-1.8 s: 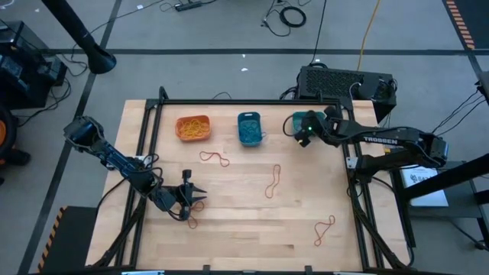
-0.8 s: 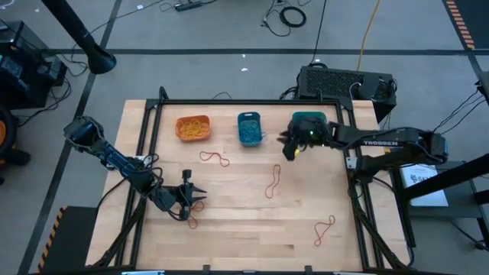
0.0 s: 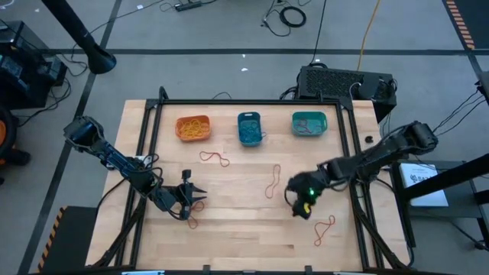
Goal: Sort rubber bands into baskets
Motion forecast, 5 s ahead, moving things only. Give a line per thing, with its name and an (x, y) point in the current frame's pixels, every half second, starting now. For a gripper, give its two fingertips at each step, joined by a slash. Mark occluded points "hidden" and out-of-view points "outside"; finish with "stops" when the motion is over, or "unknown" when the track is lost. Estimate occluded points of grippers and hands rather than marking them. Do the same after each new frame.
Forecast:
red rubber band: (325, 230) (325, 230) (325, 230) (325, 230) (325, 230) (325, 230) (315, 229) (304, 227) (292, 225) (292, 184) (295, 133)
robot's right gripper: (292, 215)/(293, 211) (317, 226)/(321, 223) (324, 225)/(327, 221) (326, 227)/(329, 223) (319, 222)/(320, 221) (322, 220)/(324, 216) (323, 221)/(321, 212) (322, 219)/(321, 216) (298, 192)/(298, 192) (303, 135)/(303, 135) (318, 108)/(318, 108)

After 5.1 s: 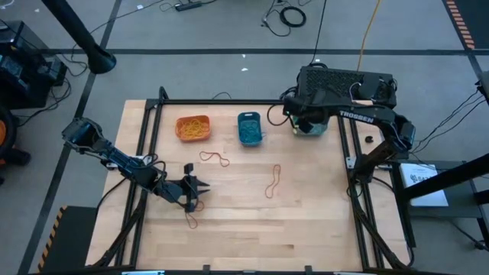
robot's left gripper: (210, 186)/(210, 190) (209, 188)/(210, 192) (211, 173)/(212, 177) (194, 162)/(196, 166) (194, 165)/(195, 168) (195, 171)/(196, 174) (194, 177)/(194, 181) (194, 177)/(194, 181) (194, 177)/(194, 181) (194, 179)/(194, 182) (199, 184)/(199, 187)
robot's right gripper: (320, 108)/(320, 107) (314, 112)/(314, 112) (313, 122)/(314, 122) (309, 126)/(314, 121) (244, 154)/(246, 147) (206, 199)/(206, 191) (187, 210)/(187, 202) (192, 211)/(192, 204) (192, 207)/(192, 206) (222, 179)/(222, 179) (259, 137)/(259, 137)

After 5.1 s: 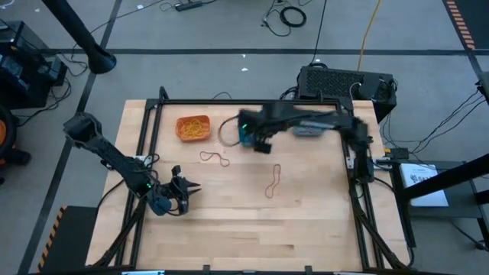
red rubber band: hidden (288, 132) (306, 129) (307, 128) hidden hidden (307, 126) (307, 126) (307, 126) (307, 126) hidden
robot's left gripper: (200, 185)/(201, 189) (207, 192)/(207, 196) (208, 189)/(209, 193) (209, 184)/(210, 188) (210, 187)/(211, 191) (209, 191)/(209, 195) (203, 179)/(203, 183) (195, 169)/(196, 173) (195, 171)/(196, 175) stops
robot's right gripper: (264, 130)/(264, 130) (300, 115)/(300, 115) (308, 116)/(308, 116) (312, 117)/(312, 117) (305, 120)/(308, 117) (259, 139)/(261, 134) (225, 156)/(226, 152) (213, 157)/(214, 152) (219, 153)/(221, 149) (217, 153)/(217, 153) (226, 148)/(226, 148)

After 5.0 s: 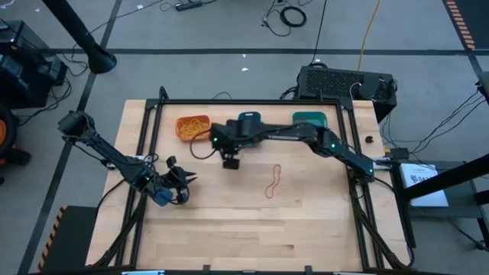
red rubber band: hidden (260, 121) (290, 121) (305, 128) hidden hidden (305, 126) hidden (305, 126) stops
robot's left gripper: (196, 174)/(197, 178) (199, 180)/(200, 184) (206, 190)/(206, 194) (207, 192)/(208, 195) (208, 189)/(209, 192) (209, 185)/(210, 189) (216, 192)/(217, 196) stops
robot's right gripper: (226, 148)/(226, 148) (268, 122)/(268, 122) (303, 118)/(303, 118) (311, 118)/(311, 118) (316, 115)/(316, 115) (313, 118)/(314, 117) (315, 118)/(318, 115) (283, 157)/(284, 154) (272, 187)/(271, 183) stops

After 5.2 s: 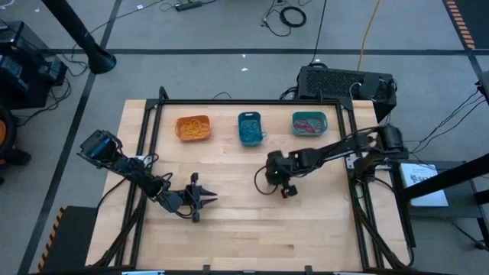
red rubber band: (274, 179) hidden hidden hidden hidden hidden hidden hidden (307, 125) stops
robot's left gripper: (217, 195)/(218, 199) (217, 195)/(218, 199) (217, 195)/(218, 199) (217, 195)/(217, 199) (217, 195)/(217, 199) (217, 195)/(217, 199) (217, 195)/(217, 199) (214, 188)/(214, 193) (200, 158)/(200, 162) (204, 147)/(204, 151) (199, 147)/(199, 150)
robot's right gripper: (272, 180)/(272, 180) (294, 136)/(294, 136) (307, 114)/(307, 114) (309, 114)/(309, 114) (311, 121)/(311, 121) (312, 123)/(313, 120) (303, 122)/(306, 118) (272, 151)/(273, 146) (273, 162)/(273, 156) (275, 157)/(276, 152) (293, 152)/(293, 147)

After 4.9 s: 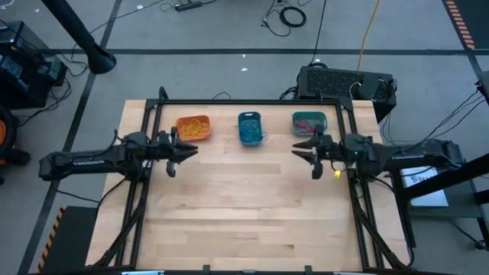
robot's right gripper: (291, 151)/(291, 146) (294, 157)/(295, 152) (303, 158)/(303, 153) (303, 166)/(303, 161) stops

